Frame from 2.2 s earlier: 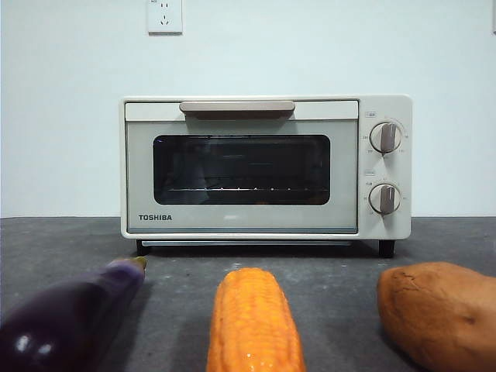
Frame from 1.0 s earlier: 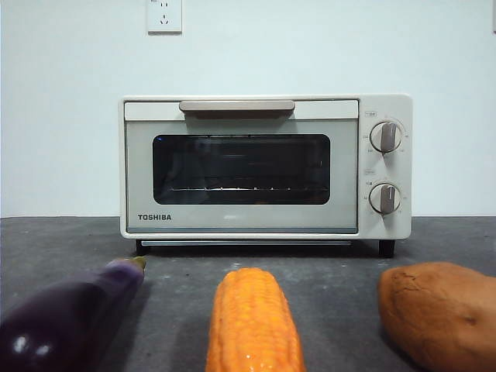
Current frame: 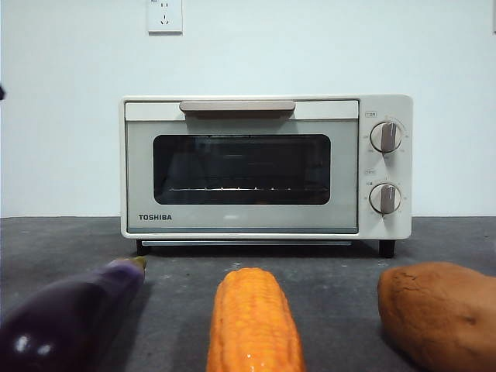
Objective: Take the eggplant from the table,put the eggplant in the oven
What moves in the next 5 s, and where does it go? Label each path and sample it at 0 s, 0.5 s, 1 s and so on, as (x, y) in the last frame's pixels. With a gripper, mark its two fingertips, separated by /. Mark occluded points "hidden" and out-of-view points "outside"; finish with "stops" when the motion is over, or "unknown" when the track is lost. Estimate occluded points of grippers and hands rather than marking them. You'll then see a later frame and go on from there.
purple eggplant: (71, 318) (71, 318) (71, 318) (71, 318) (67, 319) (117, 221) (178, 107) hidden hidden hidden hidden
toaster oven door: (242, 167) (242, 167) (242, 167) (242, 167) (242, 167) (242, 167) (242, 167) (242, 167) (242, 167) (239, 181) (235, 228)
left gripper: (2, 99)/(5, 94) (33, 95)/(38, 89) (37, 95)/(43, 89) (38, 93)/(43, 87) (37, 92)/(43, 86) (34, 69)/(39, 62) (39, 43)/(44, 37) (122, 56)/(127, 51) (222, 75)/(227, 70) (230, 120)/(237, 116) (212, 152)/(221, 148)
right gripper: outside (489, 52)/(494, 101) (347, 72)/(399, 121) (118, 154)/(209, 189) (32, 275)/(136, 295) (52, 232)/(129, 233) (89, 144)/(133, 129) outside outside outside outside

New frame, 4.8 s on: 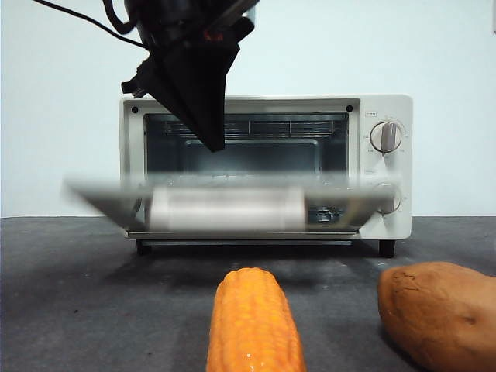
purple eggplant: hidden hidden hidden (259, 139) (263, 175) (271, 175) (271, 177) (271, 177) (271, 177) (271, 174) (271, 167)
toaster oven door: (235, 206) (235, 246) (235, 246) (235, 246) (235, 246) (235, 246) (235, 246) (235, 246) (235, 246) (235, 236) (236, 214)
left gripper: (214, 151)/(223, 147) (177, 131)/(186, 127) (78, 118)/(85, 113) (16, 157)/(25, 151) (25, 152)/(33, 146) (25, 152)/(33, 146) (33, 175)/(40, 169) (49, 234)/(56, 228) (66, 275)/(74, 268) (85, 267)/(91, 261) (94, 238)/(99, 232)
right gripper: outside outside outside (225, 152)/(231, 136) (227, 187)/(236, 169) (222, 186)/(237, 164) (222, 122)/(235, 104) (231, 25)/(240, 16) outside outside outside

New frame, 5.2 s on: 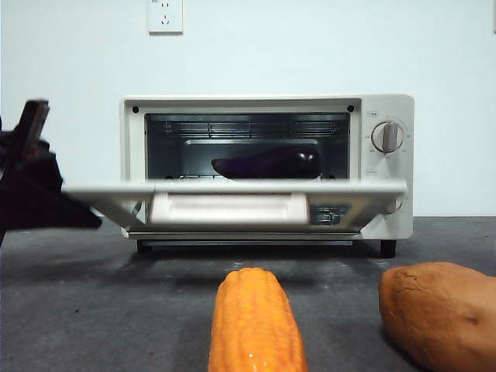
toaster oven door: (236, 205) (243, 167) stops
left gripper: (98, 228)/(102, 222) (116, 110)/(118, 107) (84, 80)/(89, 75) (49, 103)/(54, 97) (38, 164)/(44, 157) outside outside outside outside outside outside
right gripper: outside outside (396, 36)/(406, 33) (481, 140)/(494, 144) (483, 157)/(494, 159) (483, 157)/(494, 159) (483, 157)/(494, 159) (483, 157)/(494, 159) outside outside outside

